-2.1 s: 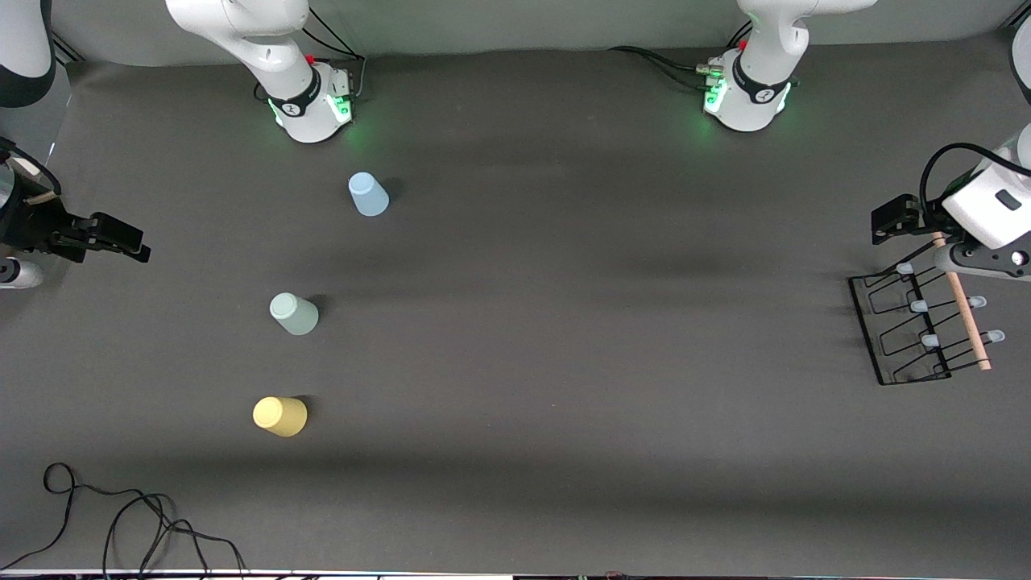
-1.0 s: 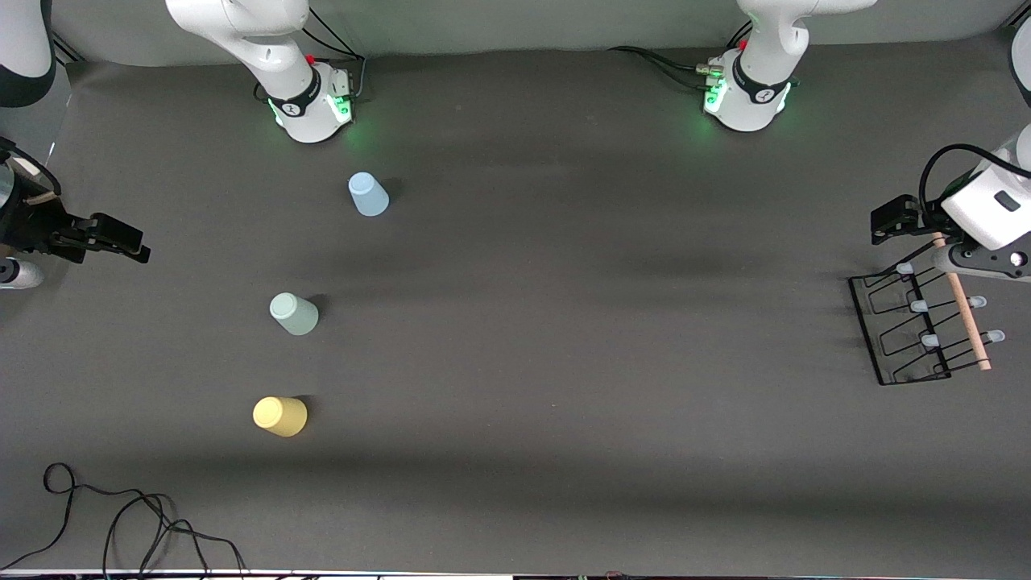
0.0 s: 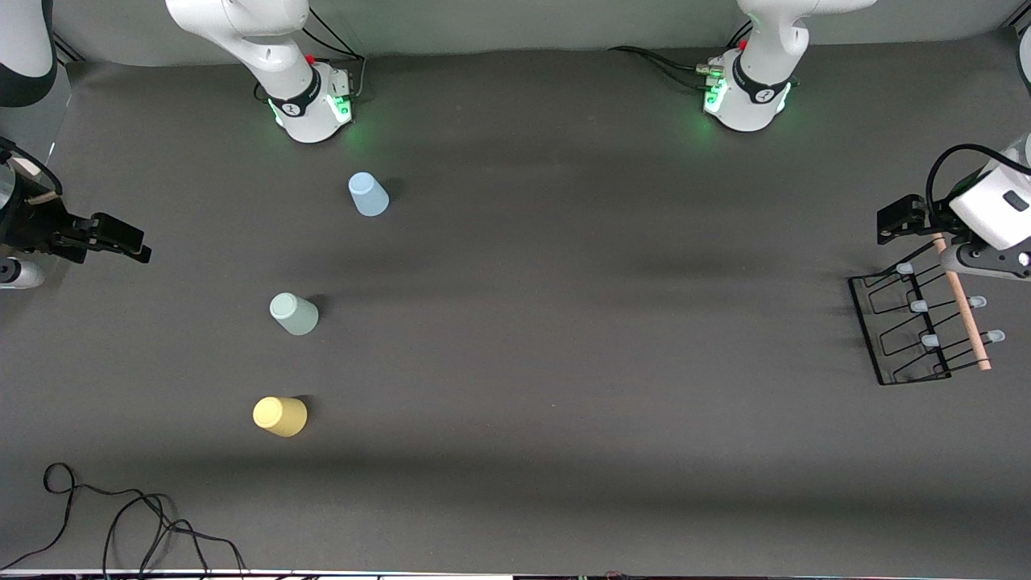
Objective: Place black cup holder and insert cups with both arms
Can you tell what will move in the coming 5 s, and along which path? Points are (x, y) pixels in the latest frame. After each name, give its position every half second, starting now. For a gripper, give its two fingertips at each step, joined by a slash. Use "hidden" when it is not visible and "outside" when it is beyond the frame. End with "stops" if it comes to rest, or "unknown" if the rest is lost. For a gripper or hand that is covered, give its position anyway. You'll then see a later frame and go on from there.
black wire cup holder with wooden handle: (925, 314) (925, 314) (925, 314) (925, 314) (925, 314) (925, 314) (925, 314) (925, 314) (925, 316) (877, 317) (793, 317)
robot's left gripper: (883, 237)/(951, 245) (884, 237)/(953, 245) (890, 237)/(959, 244) (908, 237)/(977, 242) (972, 237)/outside (983, 278)/outside (955, 307)/(1011, 312) (950, 315)/(994, 319) (961, 319)/(970, 320) (933, 315)/(942, 316) (840, 313)/(850, 316)

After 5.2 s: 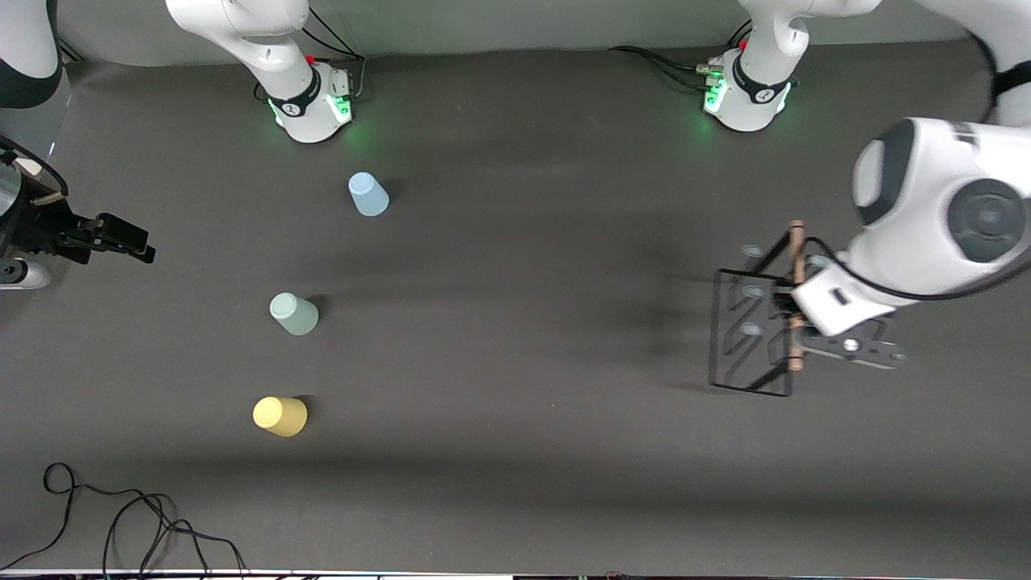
black wire cup holder with wooden handle: (762, 317) (650, 313) (570, 307) (540, 302) (524, 299) (507, 296) stops
robot's left gripper: (792, 313)/(802, 315) (659, 312)/(669, 313) (563, 303)/(572, 305) (493, 281)/(501, 283) (491, 290)/(499, 291) (474, 289)/(513, 295) (554, 267)/(611, 276) (745, 233)/(816, 243) (880, 246)/(954, 247) (879, 265)/(943, 266) (871, 257)/(940, 258)
robot's right gripper: (91, 258)/(150, 257) (97, 258)/(156, 257) (102, 259)/(162, 257) (108, 262)/(167, 260) (109, 262)/(168, 260) (112, 262)/(170, 260) (149, 246)/(206, 240) (190, 264)/(240, 260) (237, 302)/(281, 299) (257, 309)/(298, 306) (272, 314)/(302, 312)

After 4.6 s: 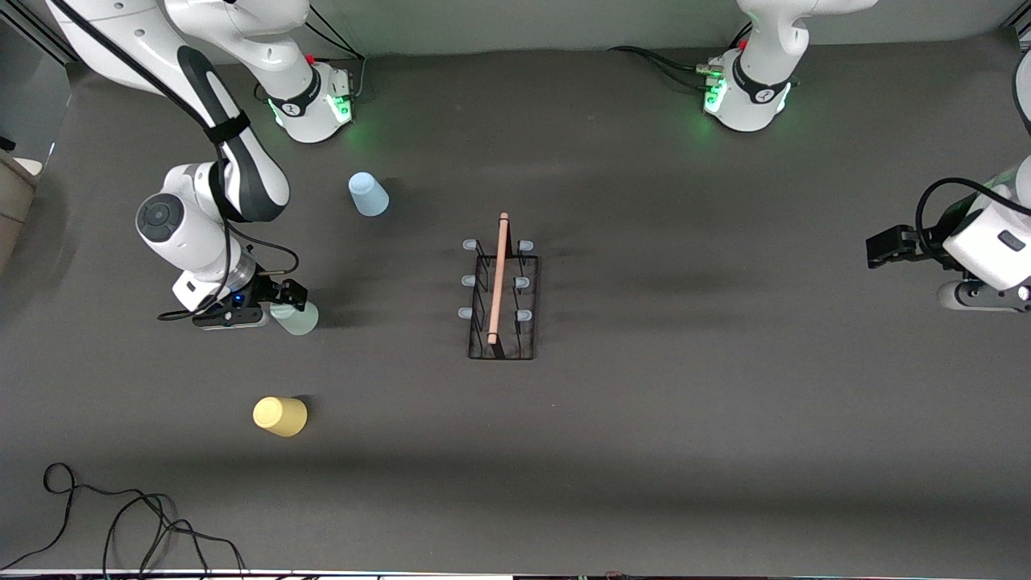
pale green cup: (293, 314) (289, 316) (263, 285) (349, 242) (448, 218) (465, 237) (471, 249) stops
robot's right gripper: (259, 310)/(300, 307) (272, 316)/(300, 314) (235, 286)/(270, 282) (330, 231)/(366, 234) (435, 203)/(468, 211) (449, 224)/(481, 233) (452, 235)/(483, 245) (454, 246)/(489, 257) (419, 224)/(469, 240) (267, 302)/(324, 304) (175, 378)/(229, 367)

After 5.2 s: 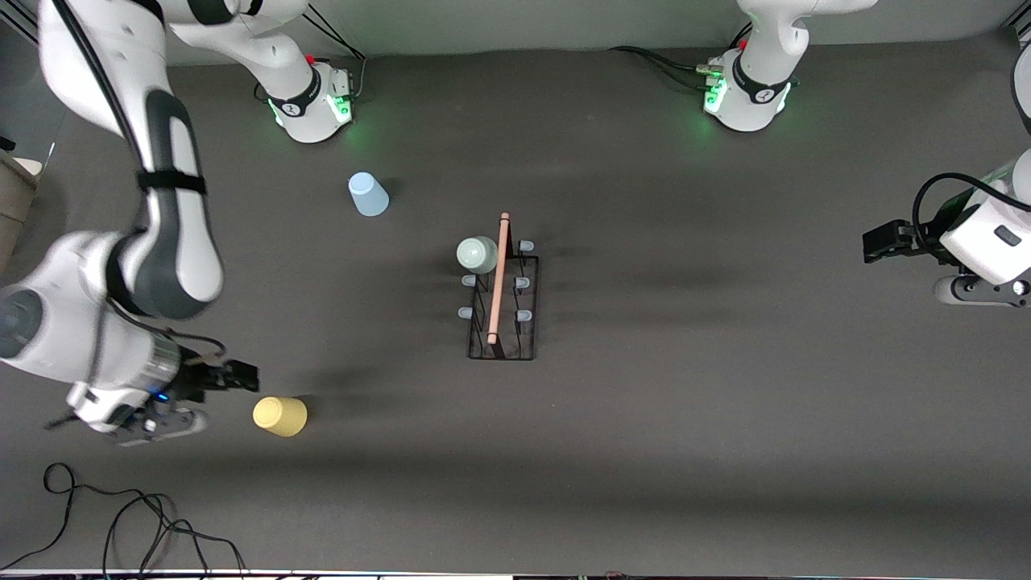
yellow cup: (280, 416) (280, 416) (280, 416) (271, 412) (262, 366) (344, 334) (452, 310) (464, 324) stops
robot's right gripper: (204, 396)/(254, 386) (235, 420)/(282, 410) (252, 416)/(293, 408) (252, 414)/(283, 407) (209, 363)/(245, 355) (354, 308)/(392, 310) (438, 288)/(473, 297) (443, 313)/(477, 322) (446, 313)/(478, 322) (444, 319)/(484, 330) (424, 273)/(475, 286)

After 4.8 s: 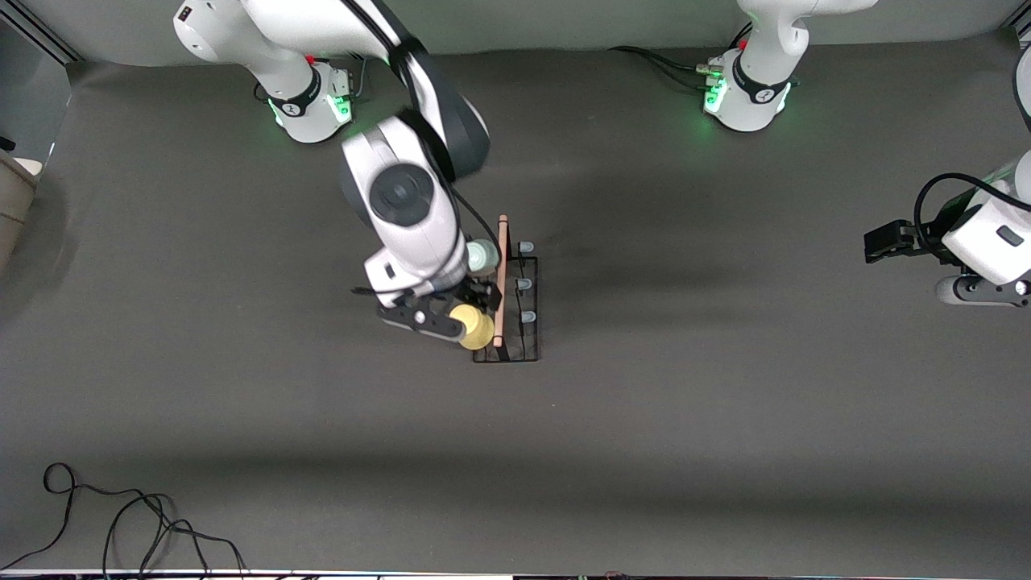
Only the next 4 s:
robot's left gripper: (871, 255)/(939, 256) (829, 256)/(895, 253) (723, 254)/(781, 254) (589, 278)/(642, 271) (529, 290)/(575, 285) (504, 304)/(547, 297) (636, 304)/(692, 298) (874, 308)/(935, 307) (881, 252)/(947, 253)
robot's right gripper: (434, 296)/(483, 309) (361, 234)/(419, 242) (161, 232)/(222, 228) (72, 242)/(134, 237) (78, 244)/(141, 238) stops

